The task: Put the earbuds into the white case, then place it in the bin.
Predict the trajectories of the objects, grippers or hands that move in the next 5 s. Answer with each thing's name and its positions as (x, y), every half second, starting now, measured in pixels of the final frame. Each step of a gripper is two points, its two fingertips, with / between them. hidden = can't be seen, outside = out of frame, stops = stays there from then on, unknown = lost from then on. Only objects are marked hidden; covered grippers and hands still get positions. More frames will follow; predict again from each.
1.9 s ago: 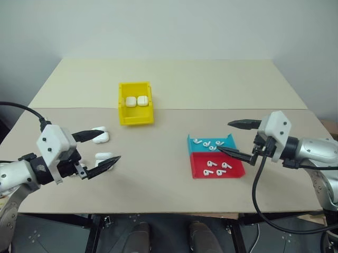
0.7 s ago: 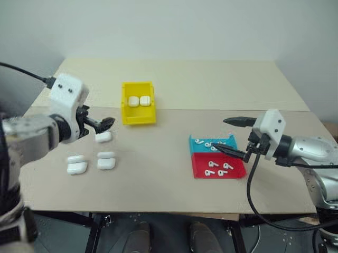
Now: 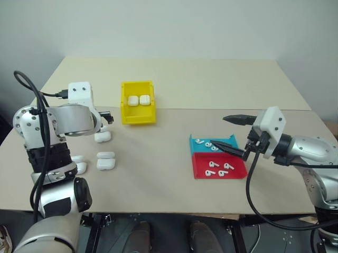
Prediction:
white earbud case: (102, 134) (105, 133) (105, 133) (104, 133) (104, 134) (102, 134) (95, 103) (121, 80) (154, 97) (172, 113) (171, 121)
left gripper: (94, 122)/(112, 121) (89, 132)/(108, 132) (89, 136)/(110, 135) (92, 134)/(113, 131) (93, 135)/(114, 132) (94, 135)/(112, 133) (87, 106)/(106, 104) (112, 81)/(134, 85) (149, 93)/(166, 110) (170, 108)/(182, 130) (169, 116)/(181, 137)
right gripper: (222, 119)/(210, 141) (221, 117)/(208, 140) (219, 117)/(206, 140) (217, 118)/(204, 140) (217, 118)/(203, 139) (216, 117)/(202, 139) (215, 116)/(201, 137) (217, 117)/(204, 139) (226, 123)/(215, 146) (225, 138)/(219, 160) (216, 154)/(215, 168)

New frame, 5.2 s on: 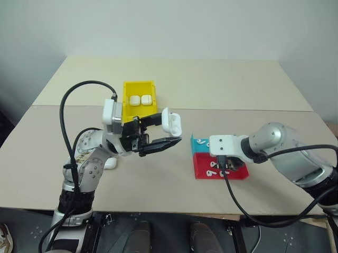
white earbud case: (172, 123) (173, 124) (172, 126) (171, 125) (174, 121) (180, 112) (185, 110) (185, 112) (185, 111) (180, 110) (177, 110)
white earbud: (211, 173) (209, 173) hidden hidden (203, 140) (206, 85) (190, 99) (189, 101) (188, 106) (183, 106) (180, 105)
left gripper: (170, 117)/(182, 139) (172, 119)/(184, 141) (170, 120)/(183, 142) (169, 120)/(182, 142) (172, 116)/(185, 137) (178, 108)/(191, 128) (183, 106)/(195, 126) (184, 108)/(195, 129) (183, 108)/(194, 128) (178, 106)/(190, 127) (175, 106)/(188, 126)
right gripper: (214, 157)/(213, 167) (210, 166)/(210, 176) (208, 167)/(208, 174) (206, 164)/(205, 170) (205, 135)/(201, 141) (210, 77)/(203, 82) (192, 91)/(185, 98) (190, 93)/(184, 100) (198, 90)/(184, 107) (213, 97)/(201, 119) (220, 112)/(215, 131)

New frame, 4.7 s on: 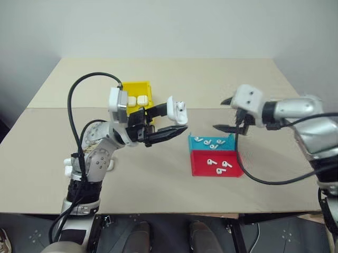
white earbud case: (177, 111) (177, 110) (177, 109) (176, 109) (181, 105) (186, 100) (188, 99) (189, 99) (195, 108) (183, 99) (154, 86)
white earbud: (181, 106) (180, 105) (180, 104) (179, 104) (184, 99) (190, 95) (191, 95) (192, 94) hidden hidden hidden
white earbud: (220, 142) (220, 142) (219, 142) (219, 142) (215, 117) (212, 89) (204, 96) (195, 103) hidden hidden hidden
left gripper: (175, 106)/(188, 126) (175, 106)/(188, 126) (175, 105)/(188, 126) (174, 105)/(188, 125) (179, 101)/(192, 121) (184, 96)/(197, 116) (186, 96)/(198, 116) (187, 96)/(199, 115) (194, 103)/(206, 123) (179, 93)/(195, 108) (144, 83)/(164, 85)
right gripper: (221, 103)/(213, 126) (219, 118)/(216, 134) (217, 133)/(219, 142) (217, 140)/(220, 144) (215, 113)/(214, 118) (218, 83)/(213, 90) (215, 90)/(210, 101) (213, 97)/(208, 112) (200, 103)/(198, 111) (198, 101)/(197, 105) (211, 92)/(209, 94)

